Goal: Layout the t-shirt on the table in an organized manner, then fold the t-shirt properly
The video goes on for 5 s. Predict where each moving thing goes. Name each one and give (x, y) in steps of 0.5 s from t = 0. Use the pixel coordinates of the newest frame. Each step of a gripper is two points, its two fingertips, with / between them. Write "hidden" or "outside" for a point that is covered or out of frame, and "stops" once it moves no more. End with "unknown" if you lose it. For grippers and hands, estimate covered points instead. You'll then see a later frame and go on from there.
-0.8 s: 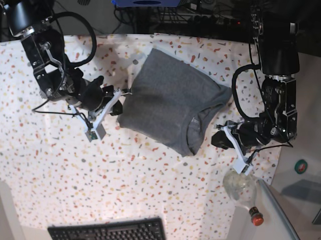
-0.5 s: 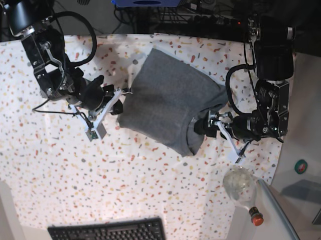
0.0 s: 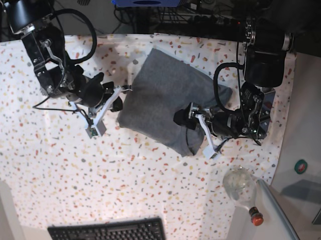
gray t-shirt: (172, 101) (164, 94) (152, 102) (141, 101) (135, 98) (137, 95) (139, 92) stops
robot's left gripper: (200, 127)/(178, 119) (174, 115)/(172, 113) (151, 123)/(149, 119) (131, 114)/(130, 110) (125, 112)/(125, 107) (125, 116)/(125, 107) (131, 152)/(129, 122) (149, 115)/(149, 115) (157, 76)/(157, 76) (159, 81)/(159, 81) (222, 25)/(222, 25)
robot's right gripper: (119, 112)/(119, 112) (101, 118)/(101, 118) (45, 122)/(45, 121) (48, 116)/(47, 115) (63, 112)/(63, 112) (63, 112)/(63, 112) (63, 112)/(62, 112) (100, 98)/(100, 98) (121, 69)/(121, 69) (120, 66)/(120, 66) (56, 4)/(56, 4)

